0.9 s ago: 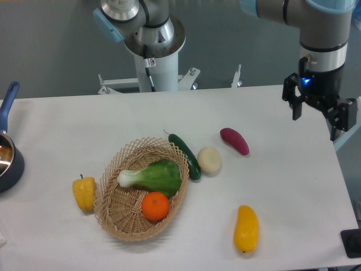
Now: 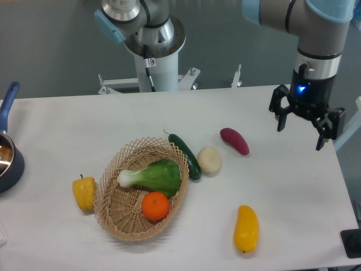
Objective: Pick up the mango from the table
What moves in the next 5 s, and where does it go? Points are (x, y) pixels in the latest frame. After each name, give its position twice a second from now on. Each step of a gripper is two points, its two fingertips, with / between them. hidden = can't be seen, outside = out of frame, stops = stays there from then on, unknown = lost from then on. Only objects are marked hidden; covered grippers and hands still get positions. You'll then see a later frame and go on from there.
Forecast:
gripper: (319, 147)/(283, 130) (303, 158)/(263, 146) (278, 192)/(239, 188) (279, 214)/(243, 210) (277, 224)/(243, 221) (273, 229)/(240, 222) (267, 228)/(235, 223) (265, 233)/(233, 228) (263, 236)/(231, 230) (258, 235)/(240, 232) (267, 235)/(252, 233)

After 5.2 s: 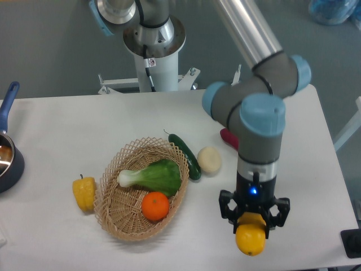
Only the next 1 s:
yellow mango: (251, 230) (244, 217) (250, 207)
gripper: (260, 235)/(243, 232) (250, 222)/(230, 219) (261, 210)/(241, 207)

